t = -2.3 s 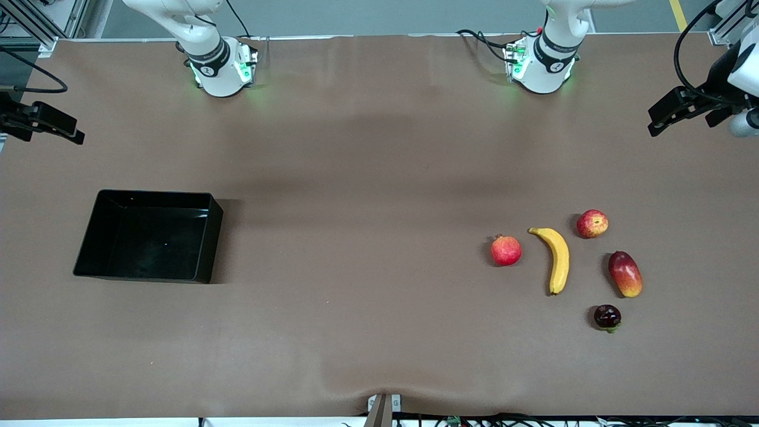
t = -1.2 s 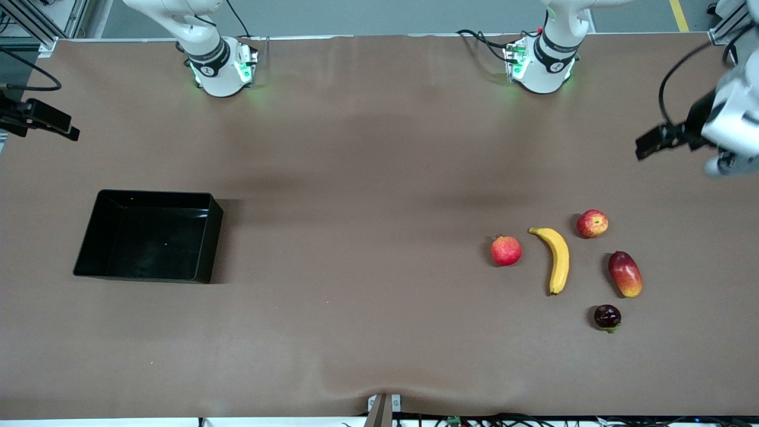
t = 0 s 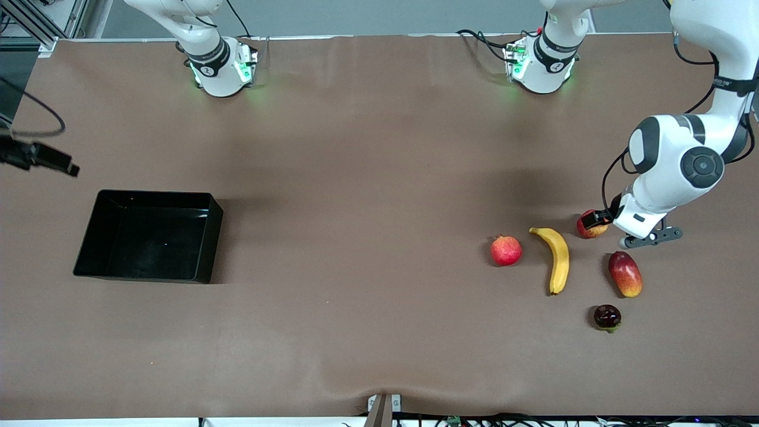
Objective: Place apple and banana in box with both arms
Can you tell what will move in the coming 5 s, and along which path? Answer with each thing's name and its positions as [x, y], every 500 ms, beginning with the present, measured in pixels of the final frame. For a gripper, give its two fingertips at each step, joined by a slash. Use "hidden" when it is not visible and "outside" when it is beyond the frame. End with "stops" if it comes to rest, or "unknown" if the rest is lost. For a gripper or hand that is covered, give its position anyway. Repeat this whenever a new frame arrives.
black box: [149, 236] [149, 236] [149, 236] [149, 236] [150, 236] [156, 233] [184, 217] [242, 205] [313, 212] [384, 219] [419, 224]
red-yellow apple: [592, 223] [592, 223] [591, 224] [601, 226] [611, 227] [613, 225] [602, 224] [585, 219] [572, 215] [559, 210] [520, 207]
robot's left gripper: [587, 227]/[619, 220] [578, 225]/[609, 219] [578, 224]/[606, 220] [584, 228]/[607, 224] [603, 225]/[630, 221] [604, 224]/[634, 221] [588, 221]/[620, 218] [575, 220]/[606, 215] [567, 217]/[598, 212] [558, 210]/[588, 205] [512, 205]/[540, 198]
robot's right gripper: [32, 166]/[76, 172] [35, 221]/[73, 228] [54, 237]/[88, 241] [82, 239]/[112, 239] [98, 240]/[104, 240] [99, 243]/[100, 243] [113, 233]/[114, 233] [195, 216]/[196, 215] [305, 209]/[307, 209] [353, 215]/[354, 216] [356, 221]/[367, 222]

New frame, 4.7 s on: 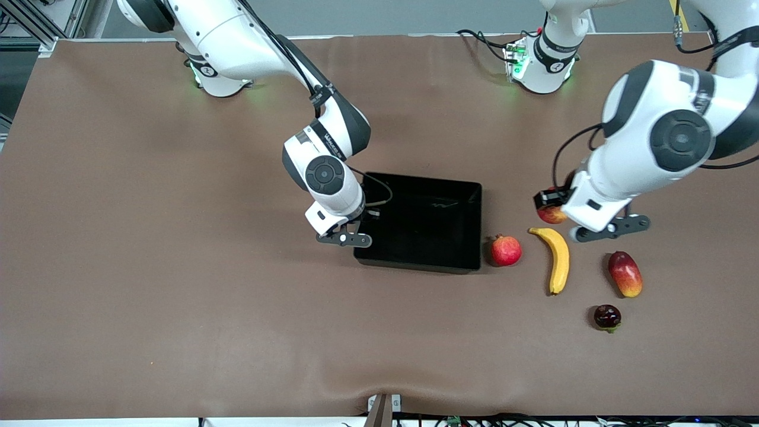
red-yellow apple: [553, 208] [490, 207] [464, 215] hidden hidden hidden [453, 215] stops
yellow banana: [556, 257] [556, 257] [556, 257] [556, 257] [556, 257] [556, 257] [556, 257] [556, 257] [557, 257] [565, 260] [512, 242]
robot's left gripper: [542, 206]/[571, 200] [479, 206]/[504, 197] [451, 216]/[473, 205] [446, 219]/[466, 208] [441, 219]/[465, 206] [453, 232]/[482, 214] [547, 246]/[580, 229] [544, 250]/[574, 237] [552, 244]/[566, 238] [561, 247]/[575, 241] [507, 227]/[521, 219]
robot's right gripper: [359, 220]/[362, 220] [345, 225]/[368, 227] [285, 258]/[319, 262] [199, 291]/[233, 293] [154, 317]/[188, 318] [155, 319]/[188, 321] [155, 312]/[188, 314] [147, 302]/[179, 302] [145, 280]/[178, 280] [122, 250]/[157, 251] [99, 232]/[137, 232]

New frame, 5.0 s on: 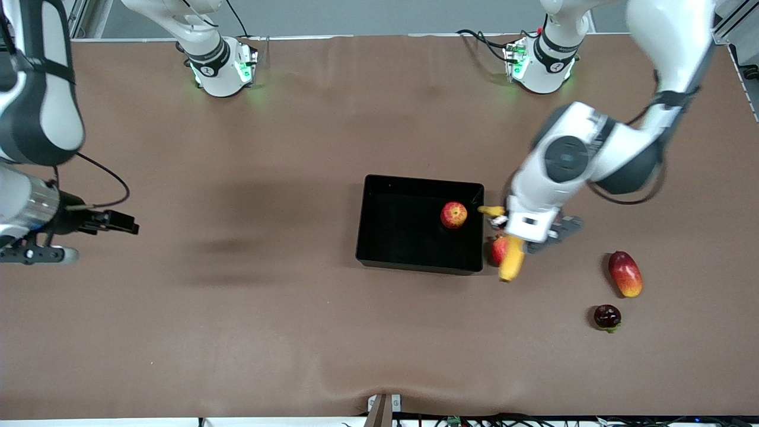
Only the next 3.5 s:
yellow banana: [509, 241] [424, 219] [410, 221] [403, 225] stops
robot's left gripper: [502, 226]/[516, 218] [423, 204]/[437, 198] [409, 207]/[422, 203] [401, 213]/[415, 210] [418, 247]/[452, 238] [543, 242]/[586, 231] [619, 202]/[671, 195] [649, 157]/[700, 153]
robot's right gripper: [98, 230]/[135, 230] [60, 190]/[103, 189] [39, 164]/[86, 163] [44, 163]/[91, 162] [40, 153]/[88, 151] [36, 130]/[85, 127] [46, 132]/[95, 128] [50, 136]/[98, 133]

